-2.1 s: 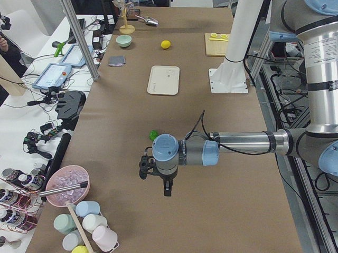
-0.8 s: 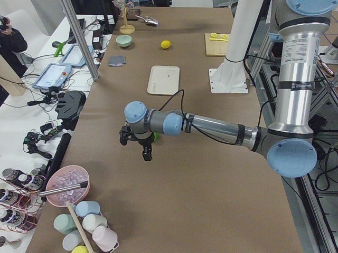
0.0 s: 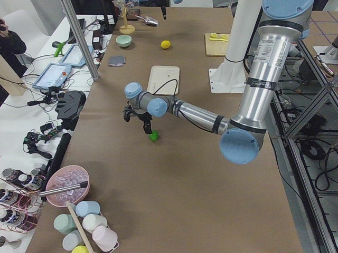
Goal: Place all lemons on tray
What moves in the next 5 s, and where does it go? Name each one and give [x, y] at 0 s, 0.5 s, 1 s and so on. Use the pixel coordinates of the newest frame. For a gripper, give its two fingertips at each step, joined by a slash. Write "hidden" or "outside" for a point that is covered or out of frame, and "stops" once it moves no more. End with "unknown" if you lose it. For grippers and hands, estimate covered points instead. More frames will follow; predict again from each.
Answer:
yellow lemon: [166, 44] [166, 44] [166, 44] [166, 44] [166, 44] [166, 44] [165, 44] [163, 44] [157, 46] [156, 51] [160, 57]
left gripper: [148, 134]/[149, 130] [151, 137]/[152, 133] [154, 141]/[155, 135] [155, 141]/[155, 135] [155, 138]/[154, 133] [153, 137]/[152, 132] [150, 136]/[150, 131] [147, 135]/[148, 131] [145, 135]/[146, 132] [144, 136]/[146, 133] [145, 138]/[146, 134]
right gripper: [165, 20]/[165, 17] [165, 29]/[165, 27] [165, 38]/[165, 36] [165, 44]/[166, 41] [165, 46]/[166, 43] [166, 47]/[167, 44] [165, 47]/[165, 43] [164, 47]/[164, 43] [158, 49]/[158, 45] [156, 53]/[156, 50] [159, 60]/[159, 56]

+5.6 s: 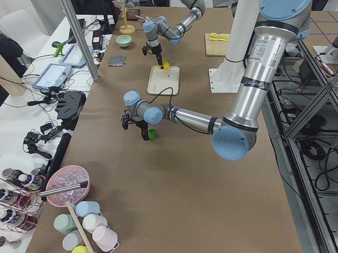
green lemon: [153, 134] [153, 134] [153, 131] [154, 123] [154, 113] [153, 100] [151, 87] [158, 78] [161, 77] [164, 78] [166, 78]
left gripper: [146, 141]/[147, 136] [149, 140]/[150, 135] [151, 137]/[153, 132] [152, 129]/[154, 124] [153, 119]/[154, 113] [152, 105]/[153, 100] [151, 91]/[152, 87] [158, 82]/[159, 78] [162, 80]/[162, 76] [165, 80]/[165, 76] [168, 79]/[169, 75]
right gripper: [162, 69]/[163, 65] [161, 69]/[162, 66] [159, 67]/[160, 64] [155, 59]/[155, 56] [153, 50]/[154, 47] [156, 40]/[157, 37] [158, 30]/[159, 27] [159, 21]/[159, 19] [160, 17]/[160, 14] [161, 13]/[161, 11] [162, 9]/[163, 7]

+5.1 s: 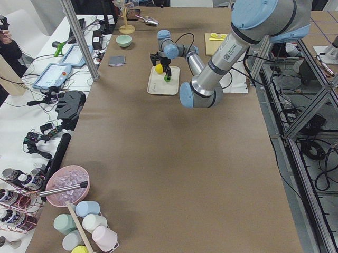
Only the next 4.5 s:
left gripper: [168, 79]/[169, 75] [158, 97]/[159, 93] [148, 114]/[149, 110] [148, 141]/[149, 137] [151, 161]/[152, 157] [154, 177]/[155, 174] [158, 194]/[159, 190] [159, 197]/[160, 193] [160, 194]/[161, 190] [160, 193]/[161, 189]

